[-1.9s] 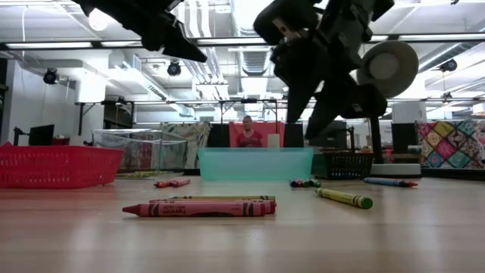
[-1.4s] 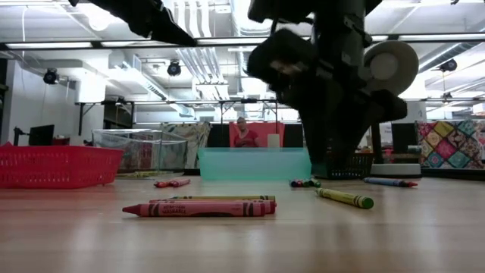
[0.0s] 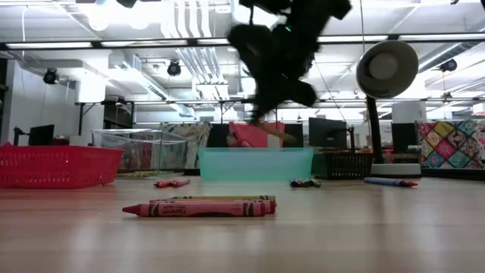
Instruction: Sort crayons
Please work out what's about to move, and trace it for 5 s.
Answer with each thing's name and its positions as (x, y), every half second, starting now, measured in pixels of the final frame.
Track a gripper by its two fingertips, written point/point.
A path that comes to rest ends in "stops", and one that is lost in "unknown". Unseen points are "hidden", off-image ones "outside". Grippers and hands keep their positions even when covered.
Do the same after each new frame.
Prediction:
yellow crayon: (273, 131) (227, 116) (181, 100) (158, 106) (153, 123) (151, 126) (150, 132) (149, 135) (149, 135) (148, 142) (141, 174)
robot's right gripper: (252, 123)/(252, 123) (185, 55)/(185, 55) (172, 72)/(172, 72) (155, 101)/(155, 101) (154, 112)/(154, 112) (153, 118)/(154, 118) (151, 127)/(153, 127) (151, 129)/(152, 129) (151, 130)/(153, 130) (148, 124)/(153, 124) (157, 95)/(159, 95)

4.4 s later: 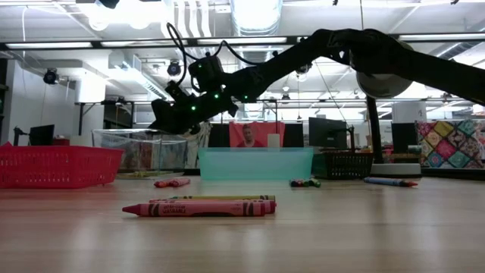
yellow crayon: (149, 136) (142, 167) (141, 174) stops
robot's left gripper: outside outside (166, 4)/(166, 2) (181, 42)/(181, 40) (191, 61)/(191, 60) (204, 63)/(204, 61) (224, 76)/(225, 75) (226, 58)/(226, 57) (230, 44)/(230, 43) stops
robot's right gripper: (149, 128)/(153, 129) (151, 100)/(155, 101) (191, 73)/(192, 75) (248, 71)/(247, 74) (320, 85)/(319, 88) (360, 108)/(361, 109) (394, 140)/(396, 140) (362, 142)/(368, 142) (348, 149)/(358, 150) (365, 168)/(374, 165) (367, 180)/(375, 176)

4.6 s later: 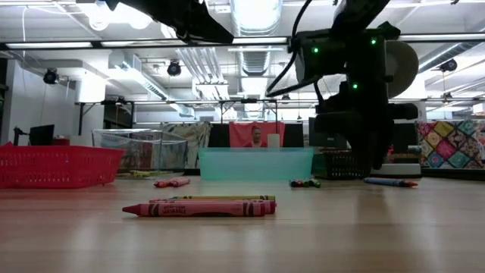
blue crayon: (385, 182) (382, 182) (379, 182) (378, 182) (379, 182) (376, 182) (377, 183) (362, 174) (347, 165) (331, 155) hidden
red-orange crayon: hidden hidden (397, 181) (403, 181) (413, 180) (418, 180) (451, 180) (458, 179) (466, 179) (474, 178) (474, 178)
robot's left gripper: (231, 40)/(231, 39) (231, 40)/(231, 39) (231, 40)/(231, 40) (231, 40)/(231, 40) (230, 43)/(230, 42) (230, 43)/(230, 43) (230, 43)/(230, 42) (227, 36)/(227, 35) (215, 27)/(216, 26) (215, 29)/(215, 28) (214, 30)/(214, 29)
robot's right gripper: (367, 171)/(376, 168) (367, 181)/(375, 177) (358, 181)/(366, 178) (360, 171)/(369, 168) (370, 175)/(379, 171) (369, 184)/(379, 181) (368, 187)/(374, 185) (359, 176)/(359, 176) (322, 126)/(323, 126) (330, 151)/(330, 151) (326, 154)/(331, 153)

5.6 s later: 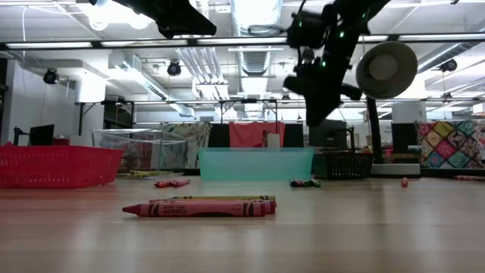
orange crayon: (405, 182) (405, 182) (405, 182) (405, 182) (406, 182) (408, 182) (410, 183) (349, 138) (278, 85) (237, 51) (234, 51)
robot's left gripper: (214, 31)/(214, 30) (214, 31)/(214, 30) (214, 31)/(214, 30) (214, 31)/(214, 30) (215, 30)/(215, 29) (215, 29)/(215, 28) (215, 29)/(215, 28) (219, 23)/(218, 22) (215, 17)/(213, 14) (233, 36)/(228, 30) (238, 37)/(236, 35)
robot's right gripper: (309, 125)/(314, 125) (374, 120)/(376, 121) (455, 130)/(456, 130) (453, 146)/(453, 146) (401, 157)/(398, 157) (409, 172)/(394, 170) (414, 189)/(408, 188) (375, 165)/(375, 165) (274, 81)/(274, 81) (232, 51)/(232, 51) (230, 52)/(230, 52)

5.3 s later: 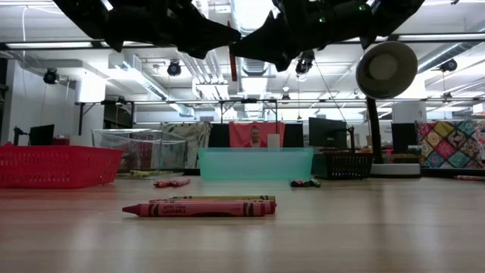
orange crayon: (232, 51) (229, 80) (227, 127) hidden hidden hidden hidden hidden hidden hidden hidden
robot's left gripper: (238, 35)/(237, 35) (237, 63)/(237, 63) (237, 119)/(237, 119) (244, 144)/(244, 144) (242, 149)/(243, 149) (248, 125)/(249, 124) (235, 80)/(235, 79) (205, 62)/(205, 62) (196, 53)/(197, 52) stops
robot's right gripper: (231, 51)/(231, 53) (252, 62)/(256, 66) (270, 71)/(273, 75) (272, 74)/(275, 77) (273, 75)/(276, 78) (280, 85)/(283, 89) (347, 129)/(349, 129) (442, 140)/(443, 139) (457, 145)/(457, 143) (463, 164)/(464, 162) outside

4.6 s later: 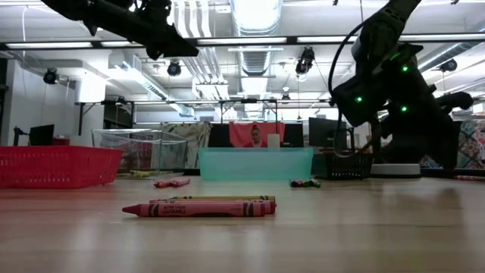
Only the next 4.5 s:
robot's left gripper: (196, 53)/(197, 53) (196, 54)/(197, 53) (196, 54)/(197, 53) (196, 55)/(197, 54) (196, 55)/(196, 55) (195, 57)/(196, 56) (195, 57)/(196, 57) (192, 61)/(193, 60) (188, 65)/(189, 65) (188, 65)/(189, 65)
robot's right gripper: (455, 167)/(456, 165) (483, 164)/outside (476, 163)/(478, 161) (469, 165)/(471, 164) (466, 164)/(468, 163) (466, 165)/(469, 164) (468, 167)/(470, 166) (468, 172)/(471, 171) (477, 177)/(480, 176) (483, 169)/outside

